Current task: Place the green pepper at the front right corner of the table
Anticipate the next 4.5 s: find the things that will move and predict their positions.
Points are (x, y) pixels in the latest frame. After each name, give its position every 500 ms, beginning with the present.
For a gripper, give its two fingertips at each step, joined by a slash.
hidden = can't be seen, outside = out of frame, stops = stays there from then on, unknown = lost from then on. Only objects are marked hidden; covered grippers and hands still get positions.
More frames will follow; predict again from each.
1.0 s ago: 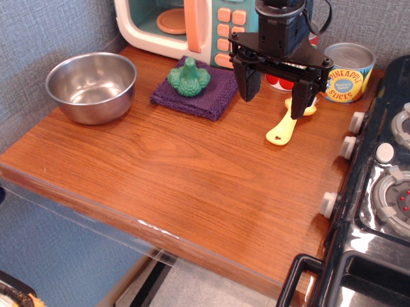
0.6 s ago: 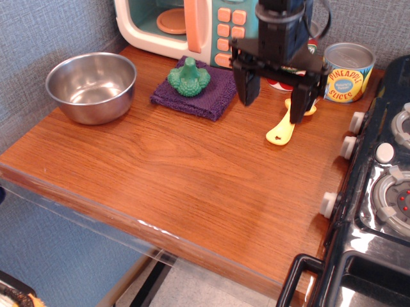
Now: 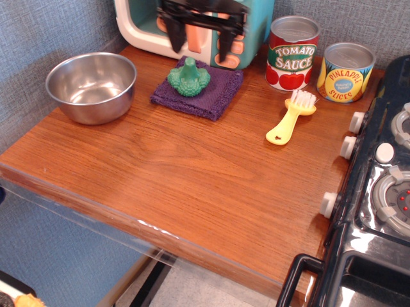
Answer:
green toy broccoli: (189, 78) (189, 78) (189, 78) (201, 76) (243, 63) (277, 139) (285, 213) (282, 227) (278, 241) (275, 241)
black robot gripper: (177, 51)/(222, 61) (161, 59)/(200, 68) (177, 73)/(206, 79) (190, 69)/(207, 73) (229, 55)/(246, 59) (262, 130)/(282, 139) (270, 201)/(290, 215) (267, 189)/(302, 210) (264, 177)/(315, 205) (239, 110)/(295, 131)

